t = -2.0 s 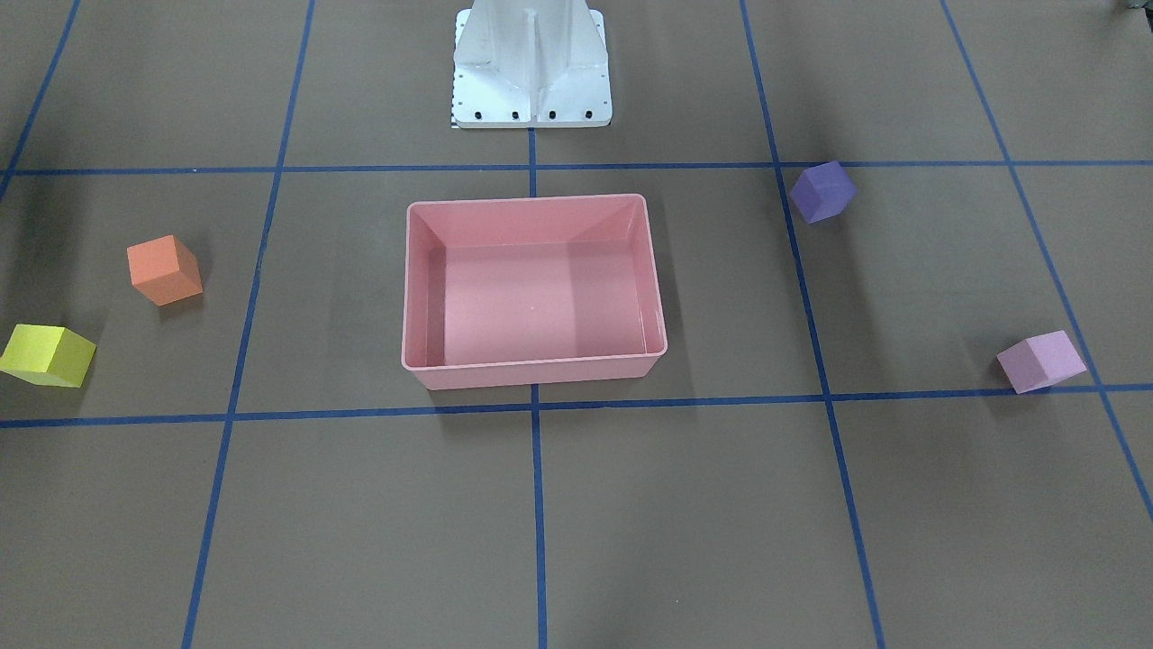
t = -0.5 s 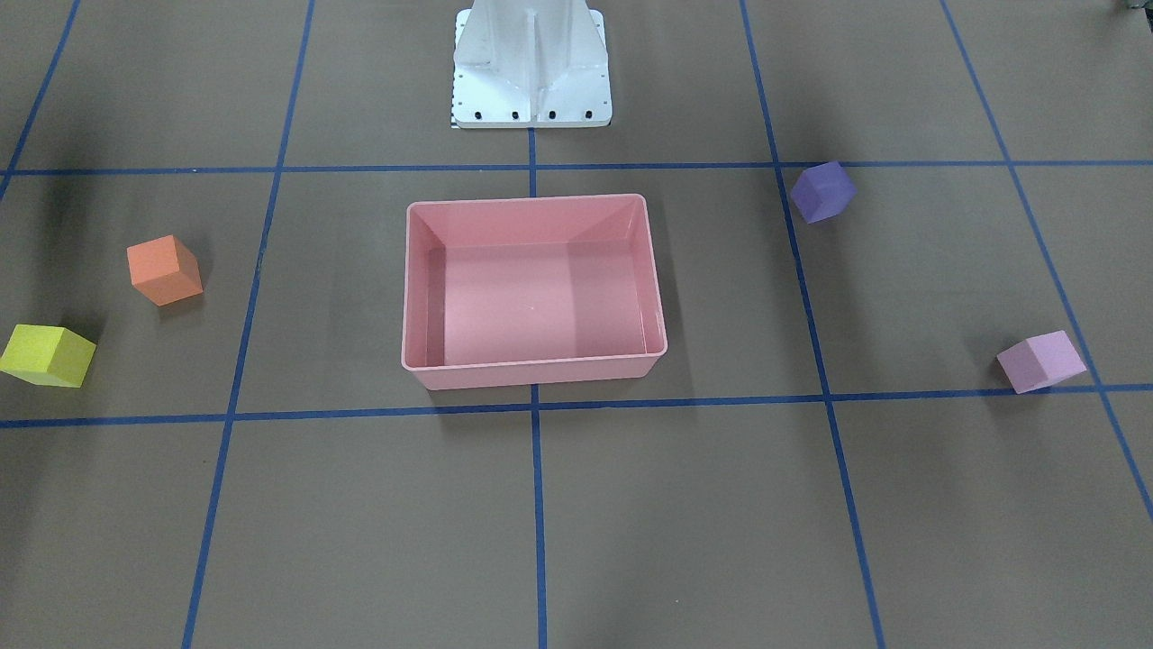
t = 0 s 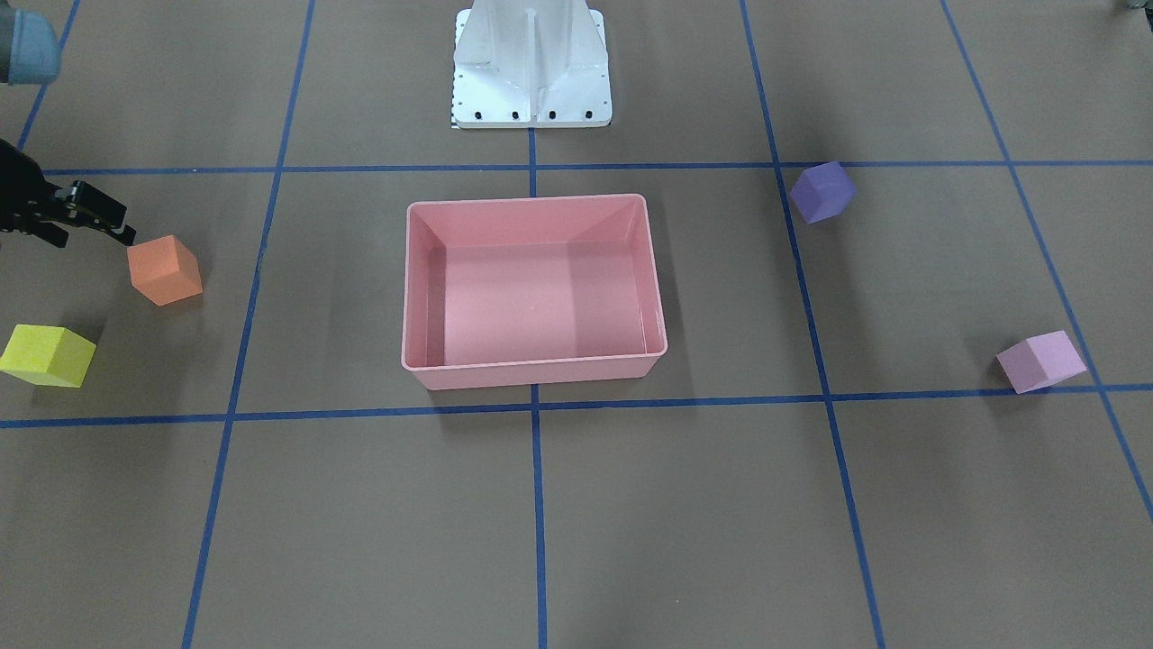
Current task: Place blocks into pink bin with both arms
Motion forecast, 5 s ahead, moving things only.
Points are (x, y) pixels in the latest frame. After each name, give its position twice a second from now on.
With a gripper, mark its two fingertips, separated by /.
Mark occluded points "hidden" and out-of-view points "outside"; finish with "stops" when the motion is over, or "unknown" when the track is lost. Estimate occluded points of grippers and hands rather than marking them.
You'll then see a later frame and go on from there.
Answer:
orange block: (164, 270) (164, 270) (164, 270) (164, 270) (169, 272) (211, 278) (312, 277) (440, 271) (490, 267) (499, 274) (506, 283)
robot's left gripper: outside outside outside outside outside/(1137, 203) (1046, 213)/(1000, 220) (908, 197)/(863, 212) (845, 190)/(799, 207) (844, 185)/(798, 201) (854, 181)/(809, 199) (854, 186)/(810, 205)
robot's right gripper: (136, 241)/(72, 243) (171, 245)/(104, 249) (185, 241)/(118, 253) (189, 247)/(122, 261) (187, 251)/(127, 264) (216, 256)/(172, 266) (345, 266)/(300, 269) (484, 257)/(441, 257) (511, 255)/(470, 253) (517, 265)/(477, 265) (524, 259)/(466, 259)

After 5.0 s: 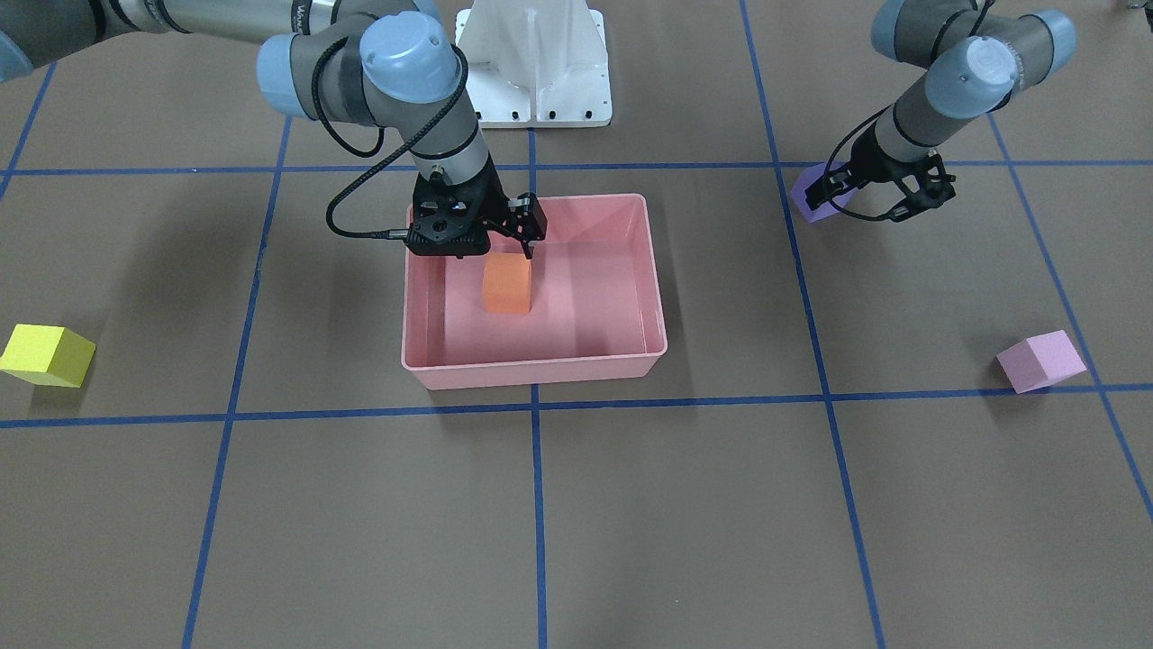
purple block: (822, 191) (791, 191) (761, 191) (698, 234) (623, 294) (603, 298) (612, 314) (620, 326) stops
yellow block: (49, 355) (49, 355) (49, 355) (49, 355) (49, 355) (49, 355) (49, 355) (51, 355) (63, 357) (161, 337) (338, 282)
robot's left gripper: (853, 187)/(810, 205) (833, 185)/(802, 196) (798, 173)/(769, 183) (700, 251)/(668, 271) (636, 297)/(603, 320) (624, 293)/(590, 316) (625, 288)/(578, 319) (622, 284)/(570, 318) (665, 277)/(610, 312) (856, 223)/(798, 234) (1034, 227)/(970, 228)
robot's right gripper: (524, 258)/(465, 258) (392, 249)/(325, 249) (158, 283)/(84, 290) (67, 312)/outside (47, 325)/outside (35, 333)/outside (49, 359)/outside (75, 362)/(6, 358) (84, 367)/(34, 367) (207, 346)/(158, 342) (477, 254)/(432, 246)

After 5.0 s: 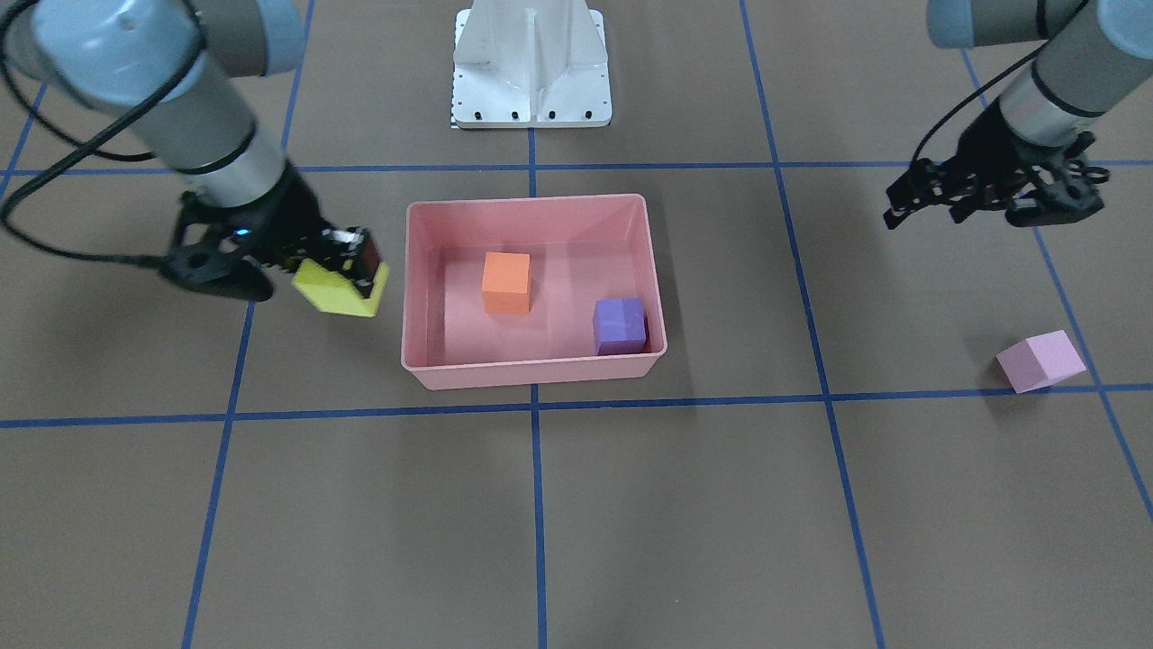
yellow block: (340, 281) (425, 275) (510, 269) (566, 274) (559, 297) stops
light pink block: (1041, 362) (1041, 362) (1041, 362) (1041, 362) (1035, 363) (1006, 367) (904, 348) (648, 279) (578, 257) (591, 256) (603, 254)
robot's left gripper: (1036, 228)/(971, 228) (1104, 274)/(1040, 276) (1103, 307)/(1044, 317) (1100, 331)/(1045, 347) (1069, 344)/(1018, 361) (1039, 353)/(998, 365) (925, 349)/(896, 363) (640, 270)/(606, 287) (558, 220)/(525, 237) (612, 217)/(583, 236) (624, 209)/(578, 239)
robot's right gripper: (479, 253)/(434, 245) (577, 244)/(536, 237) (590, 244)/(551, 237) (600, 239)/(540, 229) (560, 247)/(499, 236) (494, 270)/(434, 254) (356, 292)/(295, 273) (228, 313)/(160, 300) (207, 318)/(136, 307) stops

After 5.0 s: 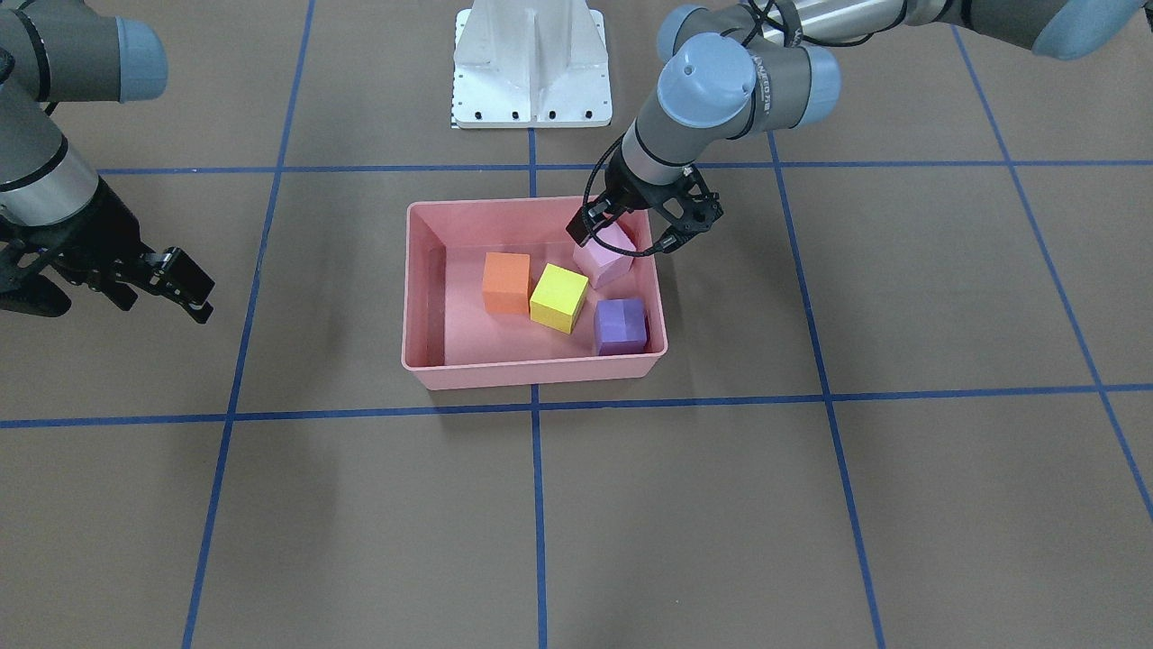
robot's left gripper: (624, 209)/(578, 239) (679, 201)/(630, 225) (897, 206)/(839, 212) (1123, 216)/(1056, 209) outside/(1151, 209) outside outside outside stops
robot's right gripper: (204, 318)/(134, 306) (159, 319)/(86, 308) outside outside outside outside outside outside outside outside outside

